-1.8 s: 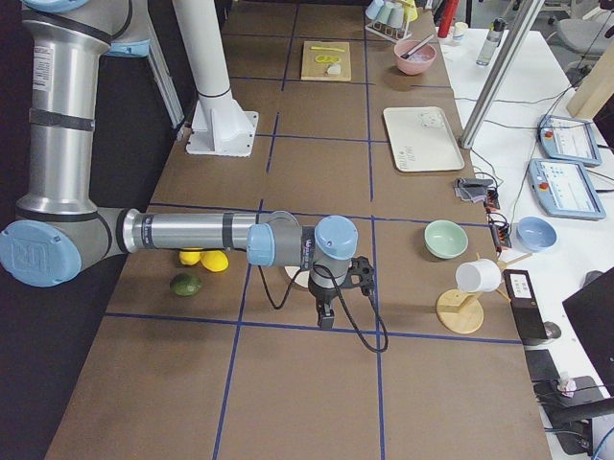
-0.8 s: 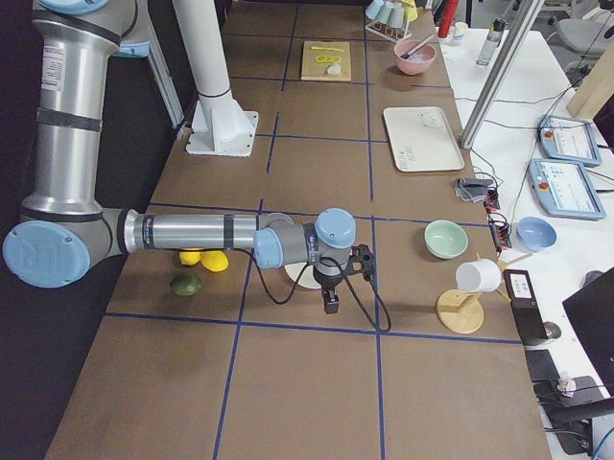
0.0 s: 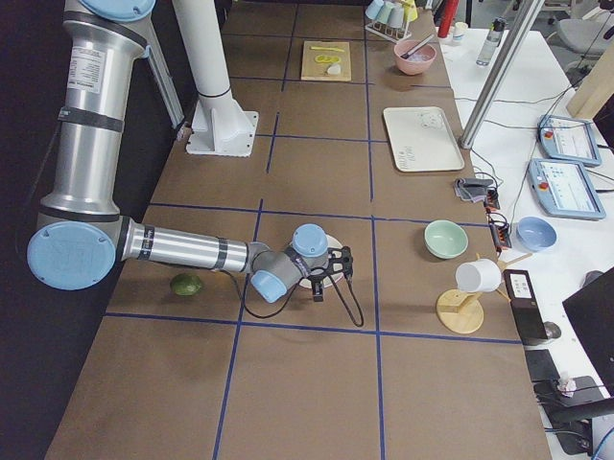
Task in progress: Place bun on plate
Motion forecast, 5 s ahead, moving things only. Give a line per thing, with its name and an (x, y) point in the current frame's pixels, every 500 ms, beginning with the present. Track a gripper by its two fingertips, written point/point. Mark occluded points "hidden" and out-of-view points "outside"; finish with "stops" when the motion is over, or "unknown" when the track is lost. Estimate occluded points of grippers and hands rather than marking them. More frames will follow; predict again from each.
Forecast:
round cream plate: (315, 263) (315, 260) (320, 238) (326, 213) (329, 185) (328, 153) (328, 135) stops
robot's left gripper: outside outside outside outside outside outside outside/(327, 0) outside/(327, 1) outside/(327, 2) outside/(333, 3) outside/(344, 2)
robot's right gripper: (318, 269)/(320, 296) (315, 280)/(316, 292) (317, 277)/(317, 279) (327, 240)/(327, 241) (332, 201)/(332, 203) (334, 167)/(334, 168) (326, 148)/(326, 149) (325, 144)/(323, 152) (337, 140)/(334, 158) (356, 174)/(360, 194) (356, 227)/(368, 252)

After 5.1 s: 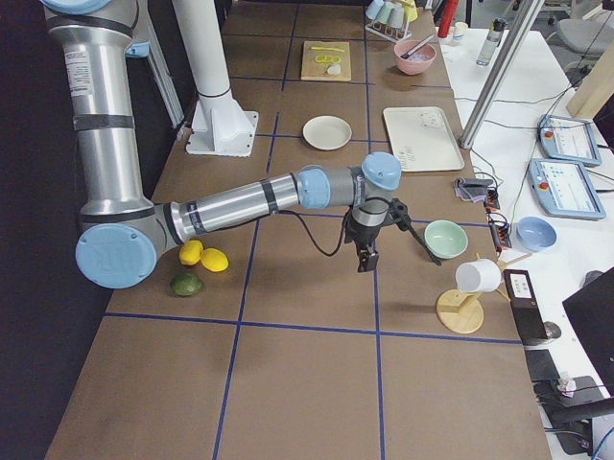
small white bun: (334, 69) (334, 69) (334, 69) (334, 69) (334, 69) (334, 69) (334, 69) (334, 75) (334, 93) (335, 111) (332, 119)
robot's left gripper: outside/(345, 1) outside/(347, 1) outside/(350, 6) (350, 23)/(347, 30) (341, 45)/(340, 54) (331, 60)/(330, 70) (330, 65)/(329, 74) (331, 72)/(331, 74) (335, 84)/(335, 85) (330, 113)/(330, 114) (325, 132)/(326, 134)
robot's right gripper: (348, 244)/(360, 270) (317, 287)/(323, 320) (318, 291)/(322, 324) stops

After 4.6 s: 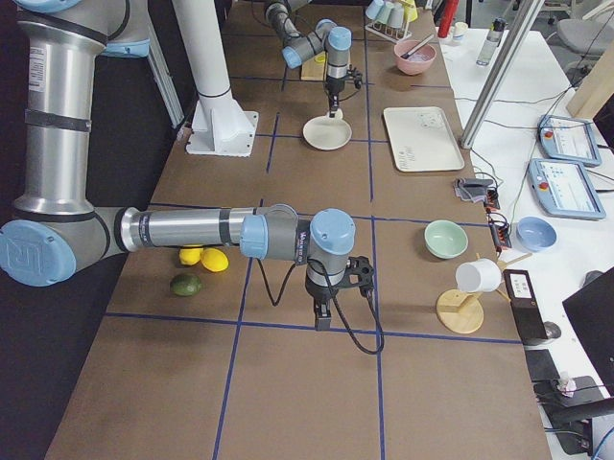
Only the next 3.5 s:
small white bun: (335, 114) (332, 120) (329, 126) stops
robot's left gripper: (330, 117)/(330, 119) (324, 133)/(325, 136) (326, 127)/(327, 136) (333, 102)/(333, 115) (342, 62)/(338, 72) (352, 16)/(345, 23) outside outside

